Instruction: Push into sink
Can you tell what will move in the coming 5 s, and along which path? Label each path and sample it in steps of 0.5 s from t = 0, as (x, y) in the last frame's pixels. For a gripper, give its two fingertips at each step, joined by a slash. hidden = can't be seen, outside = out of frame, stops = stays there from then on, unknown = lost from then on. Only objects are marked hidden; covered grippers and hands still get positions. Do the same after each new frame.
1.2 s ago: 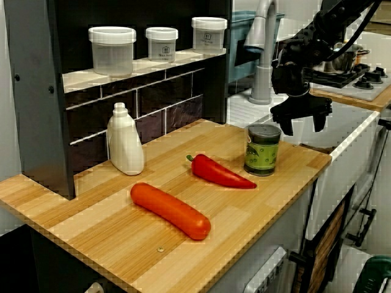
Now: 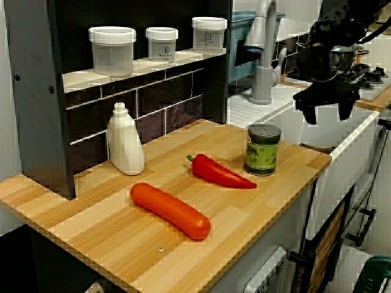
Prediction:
green can: (262, 150) (262, 150) (262, 150) (262, 150) (262, 150) (262, 150) (262, 150) (262, 150) (263, 148) (264, 144) (265, 141)
black robot gripper: (313, 124)/(343, 120) (304, 116)/(337, 114) (296, 109)/(331, 108) (284, 105)/(321, 106) (260, 116)/(298, 117) (236, 128)/(275, 129) (240, 141)/(268, 142) (250, 155)/(265, 155) (258, 163)/(265, 163) (261, 162)/(268, 162) (265, 161)/(272, 161)

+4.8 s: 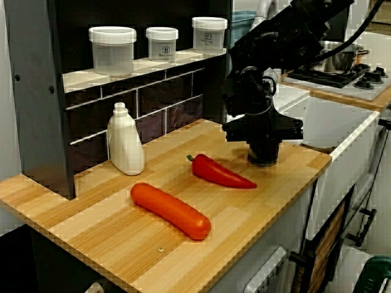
green can: (265, 142) (265, 140) (265, 139) (267, 136) (271, 131) (274, 127) (276, 126) (277, 124) hidden hidden hidden
black robot gripper: (263, 162)/(269, 162) (269, 160)/(275, 160) (268, 160)/(274, 159) (265, 157)/(271, 157) (267, 153)/(274, 152) (270, 150)/(276, 149) (272, 151)/(278, 150) (273, 153)/(280, 152) (277, 149)/(284, 148) (282, 145)/(289, 143) (285, 141)/(293, 140)

